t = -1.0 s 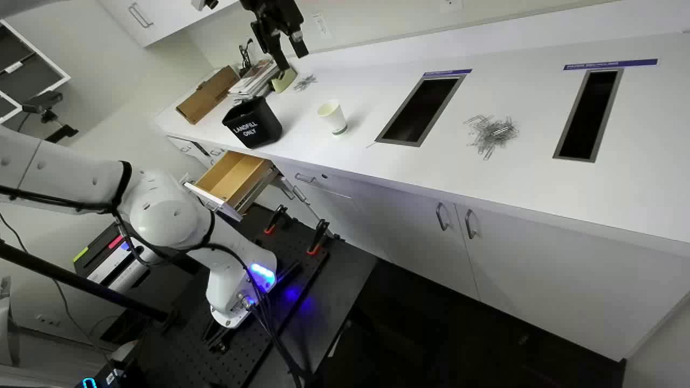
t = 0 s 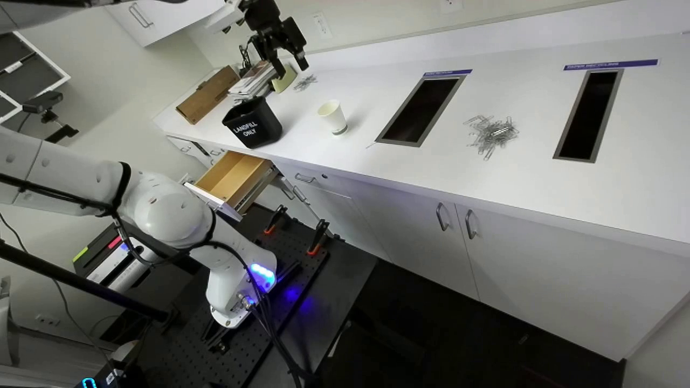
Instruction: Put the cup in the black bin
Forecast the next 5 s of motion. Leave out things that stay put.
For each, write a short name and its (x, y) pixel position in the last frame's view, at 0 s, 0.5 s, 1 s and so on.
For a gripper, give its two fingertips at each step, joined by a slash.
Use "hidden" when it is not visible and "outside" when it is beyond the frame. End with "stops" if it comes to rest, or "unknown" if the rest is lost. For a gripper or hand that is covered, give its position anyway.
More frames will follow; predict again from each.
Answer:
white paper cup: (333, 116) (333, 116) (333, 116) (333, 116) (333, 116) (333, 116) (333, 116) (333, 117) (334, 116) (313, 89) (258, 79)
gripper: (306, 68)/(284, 74) (306, 88)/(285, 95) (309, 99)/(288, 105) (318, 99)/(298, 104) (334, 101)/(315, 103) (342, 106)/(325, 105) (347, 111)/(332, 109) (344, 113)/(339, 113) (341, 110)/(340, 110) (320, 80)/(319, 80) (266, 70)/(265, 70)

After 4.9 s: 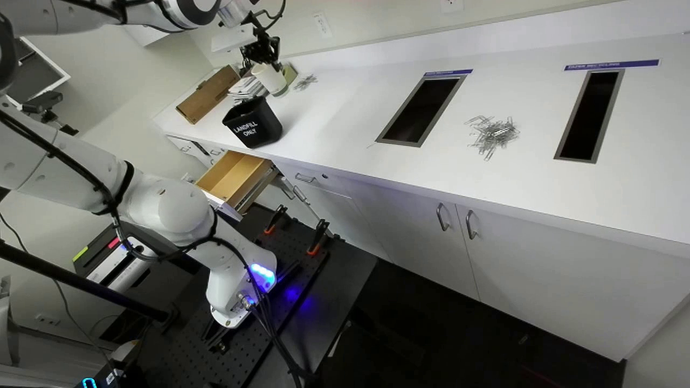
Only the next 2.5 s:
white paper cup: (270, 78) (229, 84) (225, 93) (235, 97) (245, 101) (253, 105)
gripper: (279, 70)/(279, 70) (237, 76)/(237, 76) (232, 83)/(231, 84) (246, 92)/(242, 94) (249, 80)/(235, 89) (244, 62)/(225, 74)

